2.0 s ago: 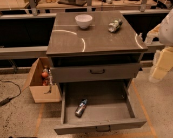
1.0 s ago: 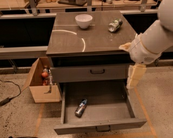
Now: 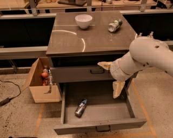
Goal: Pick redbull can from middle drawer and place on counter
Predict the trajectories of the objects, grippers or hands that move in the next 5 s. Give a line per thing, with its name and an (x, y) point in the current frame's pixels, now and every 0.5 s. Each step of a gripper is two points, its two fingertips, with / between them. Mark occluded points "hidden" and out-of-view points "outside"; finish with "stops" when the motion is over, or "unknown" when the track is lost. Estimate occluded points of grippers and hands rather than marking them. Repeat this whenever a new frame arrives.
robot gripper: (98, 64)/(115, 98) (97, 64)/(115, 97) (91, 69)/(110, 100) (83, 77)/(105, 104) (77, 84)/(101, 105) (73, 91)/(97, 107) (69, 96)/(94, 108) (68, 100)/(92, 110) (70, 103)/(87, 112) (73, 106)/(82, 112) (79, 104)/(81, 107)

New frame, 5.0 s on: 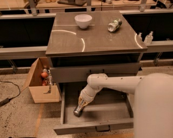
Red Bull can: (80, 107) (79, 107) (79, 107) (80, 107) (80, 107) (80, 107) (79, 107) (79, 107) (78, 109) (82, 106) (89, 103)
robot gripper: (79, 104)/(81, 107) (85, 104)/(87, 106) (84, 102)/(88, 107) (80, 100)/(88, 108) (77, 100)/(87, 109) (74, 100)/(86, 110) (71, 100)/(86, 111) (73, 105)/(81, 111) (73, 107)/(79, 113) (77, 105)/(84, 111) (85, 100)/(91, 107)

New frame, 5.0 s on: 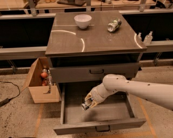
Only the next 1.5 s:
Red Bull can: (89, 103) (88, 98) (79, 94) (75, 92)
robot gripper: (85, 100)/(91, 107) (94, 94)/(96, 99) (101, 84)/(101, 87) (104, 77)/(105, 80)

